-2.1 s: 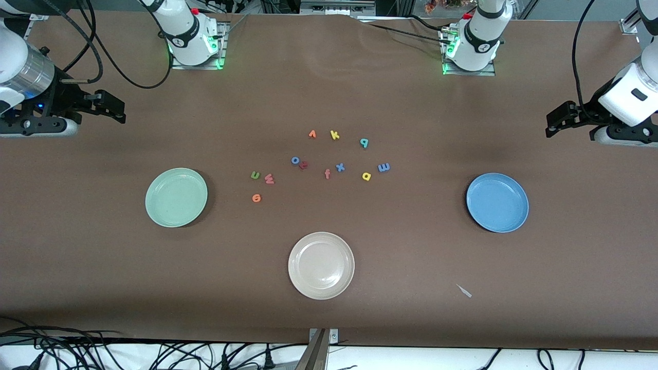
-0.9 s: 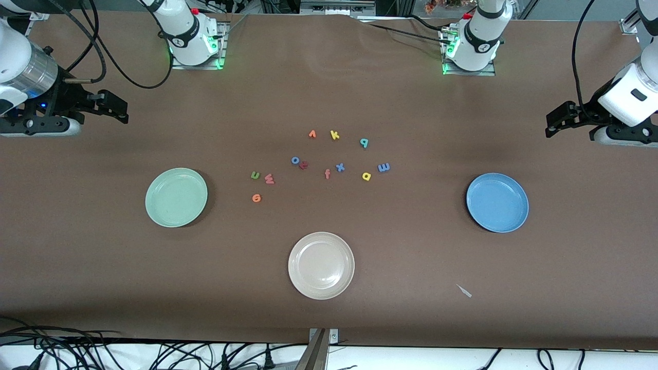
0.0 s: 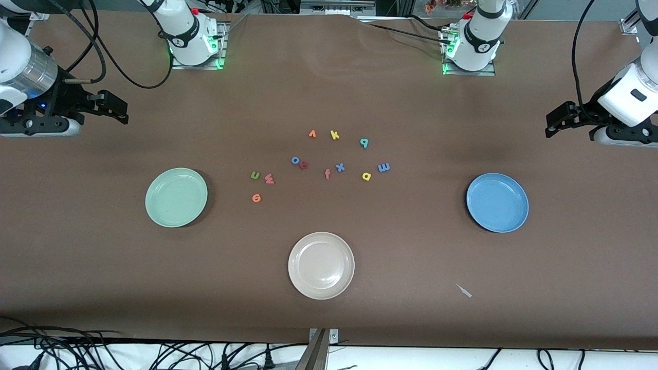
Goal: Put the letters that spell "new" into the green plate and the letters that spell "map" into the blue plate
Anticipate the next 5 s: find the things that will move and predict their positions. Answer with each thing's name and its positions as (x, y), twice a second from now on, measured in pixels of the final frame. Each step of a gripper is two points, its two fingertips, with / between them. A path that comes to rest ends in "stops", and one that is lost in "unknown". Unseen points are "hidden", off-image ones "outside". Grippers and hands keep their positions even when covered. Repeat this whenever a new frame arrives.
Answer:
robot's left gripper: (548, 133)/(588, 136) (548, 133)/(588, 136) (548, 133)/(588, 136) (548, 133)/(588, 136) (548, 133)/(588, 136) (548, 133)/(588, 136) (548, 133)/(588, 136) (547, 134)/(587, 137) (547, 134)/(587, 137) (540, 138)/(580, 141) (466, 163)/(499, 172)
robot's right gripper: (85, 121)/(125, 121) (85, 121)/(125, 121) (85, 121)/(125, 121) (86, 121)/(126, 121) (86, 121)/(126, 121) (87, 121)/(126, 121) (87, 122)/(127, 121) (87, 122)/(127, 121) (87, 122)/(127, 121) (103, 130)/(141, 129) (140, 144)/(175, 141)

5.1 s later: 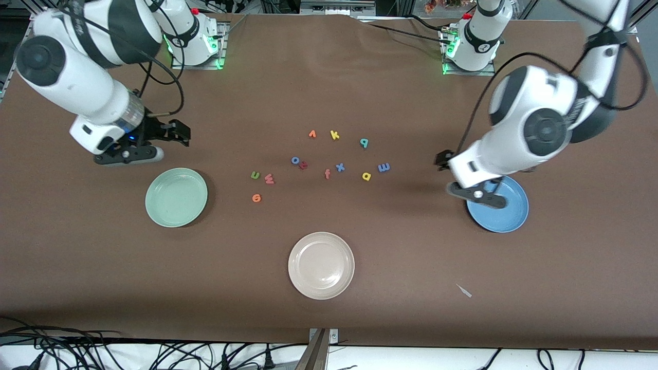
robot's left gripper: (443, 166)/(475, 177) (371, 174)/(400, 183) (352, 169)/(378, 176) (353, 171)/(376, 177) (360, 175)/(369, 177) (376, 176)/(384, 178) (430, 179)/(438, 182) (479, 188)/(486, 193) (481, 190)/(496, 203) (449, 181)/(473, 194) (392, 158)/(417, 165)
robot's right gripper: (150, 148)/(185, 144) (181, 161)/(212, 158) (215, 166)/(243, 168) (239, 170)/(264, 175) (241, 174)/(266, 180) (239, 173)/(263, 179) (241, 173)/(262, 178) (244, 175)/(260, 179) (250, 175)/(261, 178) (252, 176)/(258, 178) (230, 179)/(237, 180)

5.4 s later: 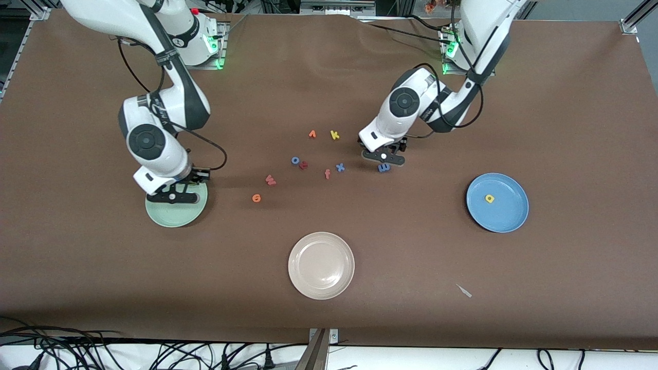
robot's left gripper: (366, 144)/(391, 150) (352, 135)/(376, 139) (356, 138)/(371, 140) (362, 140)/(369, 141) (401, 156)/(409, 158) (456, 173)/(464, 178) (482, 186)/(489, 191) (480, 190)/(497, 203) (441, 186)/(468, 196) (397, 171)/(421, 185) (381, 158)/(402, 173)
robot's right gripper: (188, 182)/(196, 182) (182, 181)/(195, 181) (193, 181)/(214, 182) (225, 190)/(246, 192) (239, 196)/(260, 198) (246, 197)/(266, 199) (247, 198)/(265, 199) (249, 198)/(263, 199) (251, 199)/(259, 200) (217, 197)/(225, 197) (165, 195)/(174, 194)

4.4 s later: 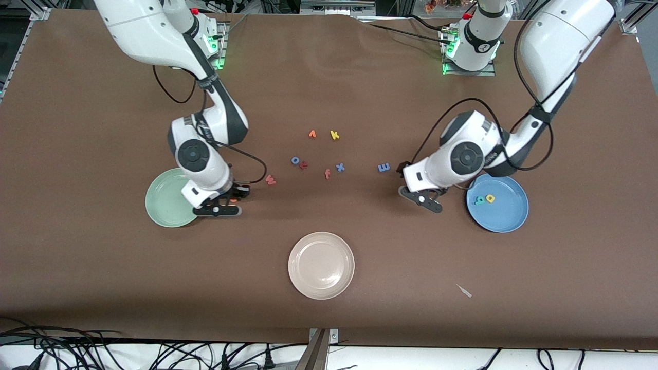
robot's left gripper: (403, 175)/(427, 188) (383, 161)/(405, 176) (375, 154)/(395, 169) (376, 157)/(391, 168) (376, 160)/(391, 171) (377, 162)/(390, 171) (380, 165)/(386, 169) (380, 166)/(387, 170) (411, 172)/(418, 176) (481, 182)/(488, 187) (493, 182)/(505, 191)
robot's right gripper: (228, 198)/(237, 198) (172, 194)/(181, 193) (167, 194)/(176, 193) (163, 194)/(182, 192) (191, 190)/(209, 190) (229, 183)/(246, 186) (255, 181)/(270, 188) (261, 181)/(275, 189) (262, 180)/(275, 190) (265, 178)/(277, 188) (268, 178)/(278, 186)

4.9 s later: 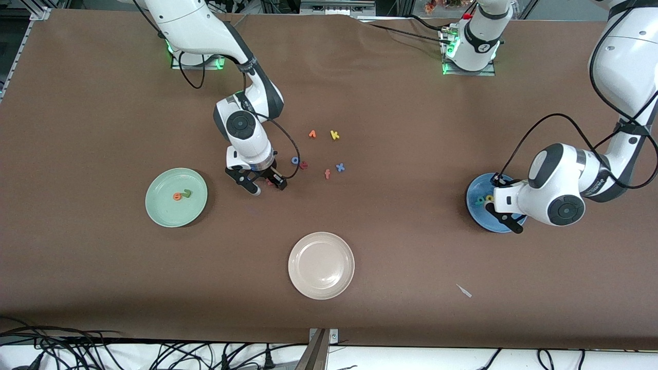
robot's left gripper: (496, 182)/(505, 189) (507, 181)/(531, 197) (531, 183)/(562, 194) (550, 172)/(586, 174) (564, 141)/(607, 143) (568, 135)/(611, 137) (566, 136)/(610, 138) (565, 137)/(608, 139) stops
robot's right gripper: (267, 178)/(278, 187) (269, 178)/(278, 185) (267, 177)/(279, 187) (263, 180)/(275, 189) (263, 179)/(276, 189) (262, 176)/(279, 189) (262, 176)/(278, 188) (265, 179)/(276, 187) (267, 180)/(275, 185) (252, 179)/(261, 185) (199, 185)/(210, 189)

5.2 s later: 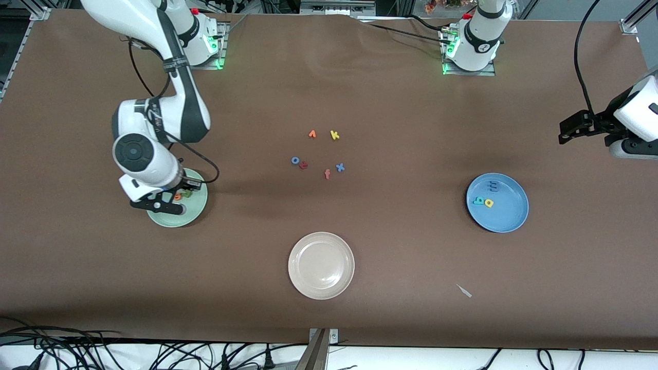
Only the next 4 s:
robot's right gripper: (177, 186)/(189, 188) (170, 185)/(184, 187) (159, 185)/(183, 189) (144, 180)/(175, 181) (122, 163)/(158, 163) (90, 147)/(127, 145) (70, 136)/(110, 134) stops

